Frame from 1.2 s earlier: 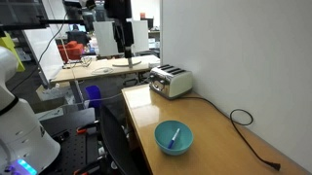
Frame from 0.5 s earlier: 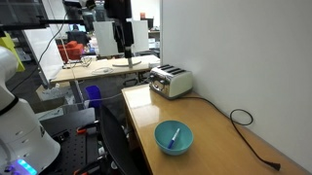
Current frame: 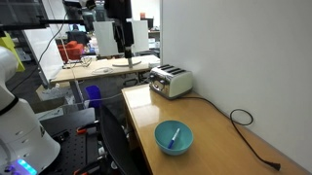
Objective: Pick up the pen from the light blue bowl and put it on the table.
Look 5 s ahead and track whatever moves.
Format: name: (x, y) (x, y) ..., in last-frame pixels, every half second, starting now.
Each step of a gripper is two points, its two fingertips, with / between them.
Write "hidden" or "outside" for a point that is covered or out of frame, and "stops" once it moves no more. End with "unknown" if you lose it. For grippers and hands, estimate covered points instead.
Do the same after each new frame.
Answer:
white pen with blue cap: (174, 139) (174, 139) (174, 139) (174, 139) (174, 139) (174, 139) (174, 139) (174, 139) (175, 139) (180, 138) (190, 137)
gripper: (129, 58)/(122, 53) (146, 78)/(136, 71) (161, 103)/(147, 94) (175, 121)/(160, 112) (184, 134)/(169, 124) (184, 141)/(169, 132) (180, 143)/(169, 136) (176, 142)/(174, 141) (179, 141)/(177, 140) (182, 140)/(180, 138) (195, 137)/(192, 135)

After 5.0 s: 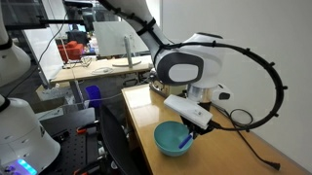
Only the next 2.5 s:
white pen with blue cap: (190, 137) (205, 127) (212, 129) (214, 137) (219, 142) (227, 148)
gripper: (195, 137)/(192, 135) (208, 126)/(205, 125) (217, 129)/(214, 128) (214, 140)/(211, 139) (220, 140)/(216, 139) (233, 136)/(216, 132)

